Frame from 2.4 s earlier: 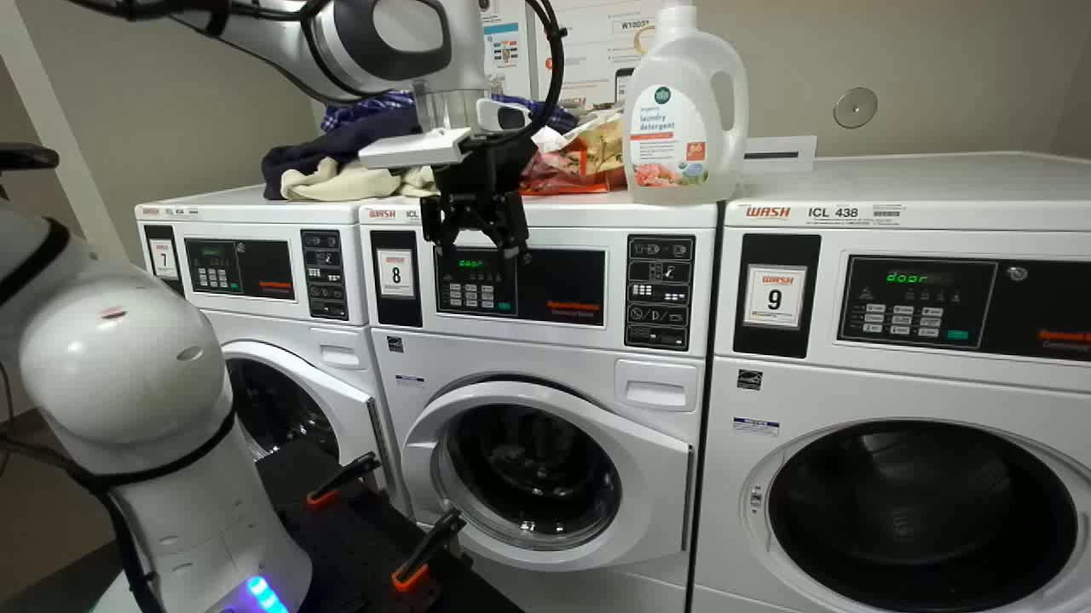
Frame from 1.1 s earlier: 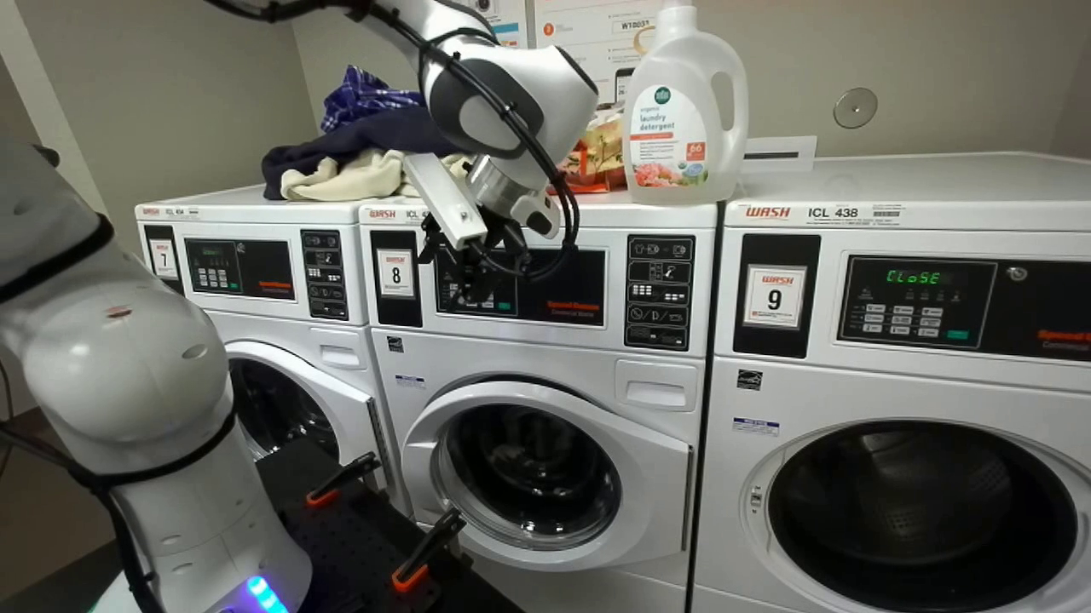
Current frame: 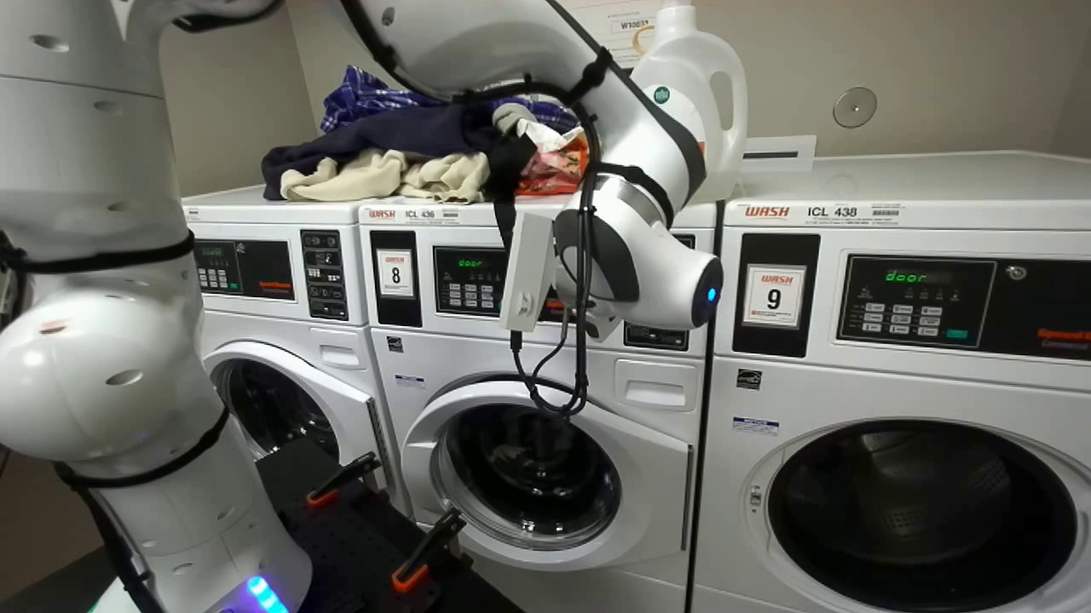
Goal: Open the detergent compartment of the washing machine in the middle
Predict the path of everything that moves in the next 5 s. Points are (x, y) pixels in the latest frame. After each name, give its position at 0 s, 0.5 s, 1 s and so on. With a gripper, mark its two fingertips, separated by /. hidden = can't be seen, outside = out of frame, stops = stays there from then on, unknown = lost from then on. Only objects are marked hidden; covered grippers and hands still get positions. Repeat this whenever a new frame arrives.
gripper: (497, 296)/(505, 241) (527, 317)/(542, 263) (556, 329)/(573, 281) (582, 324)/(607, 283) (585, 327)/(608, 287) (614, 371)/(630, 339) (649, 387)/(659, 358) (660, 394)/(666, 369) (664, 389)/(669, 365) (668, 389)/(672, 366) (672, 382)/(677, 361)

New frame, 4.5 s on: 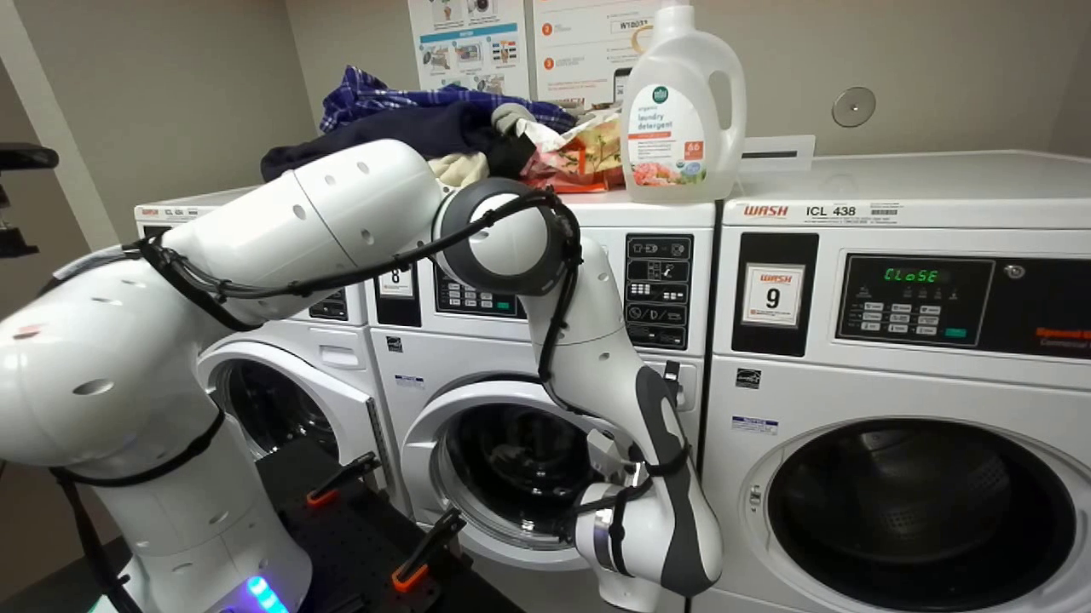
white detergent drawer: (656, 385) (656, 385) (656, 385) (656, 387) (655, 395) (653, 408) stops
gripper: (668, 389)/(672, 366) (672, 382)/(677, 361) (671, 377)/(677, 358) (674, 382)/(683, 366) (677, 397)/(690, 384) (682, 414)/(696, 403) (684, 418)/(698, 405) (685, 418)/(703, 407) (685, 419)/(705, 409) (685, 419)/(701, 405) (684, 421)/(696, 398)

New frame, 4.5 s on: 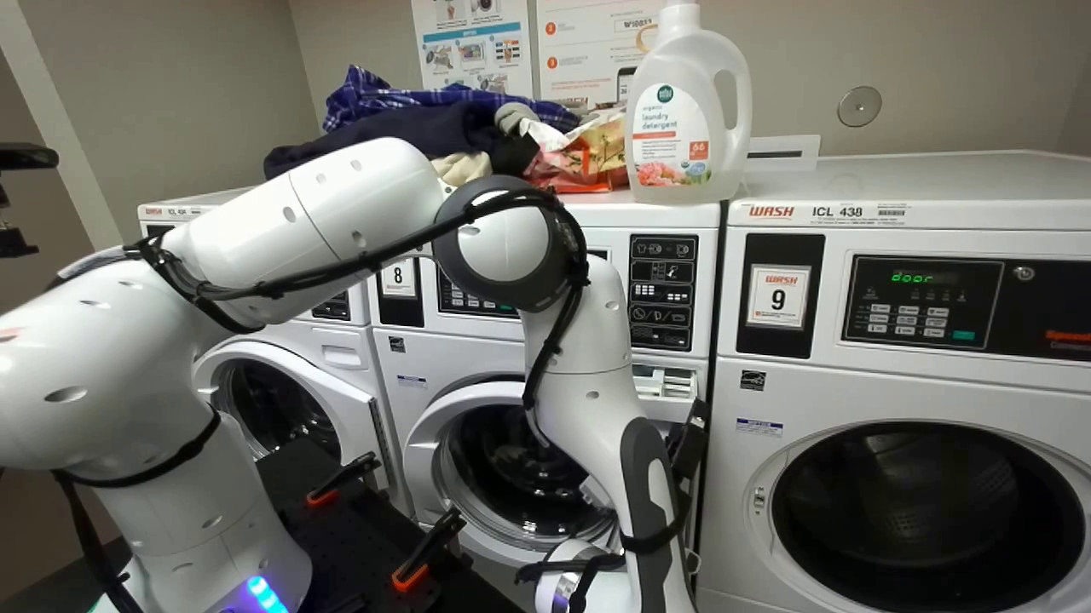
gripper: (685, 419)/(701, 405) (685, 421)/(696, 398) (685, 421)/(696, 397) (685, 421)/(696, 397) (683, 421)/(688, 394) (682, 422)/(681, 391) (684, 425)/(685, 394) (684, 425)/(685, 395) (683, 426)/(679, 395) (681, 436)/(668, 401) (679, 438)/(652, 402)

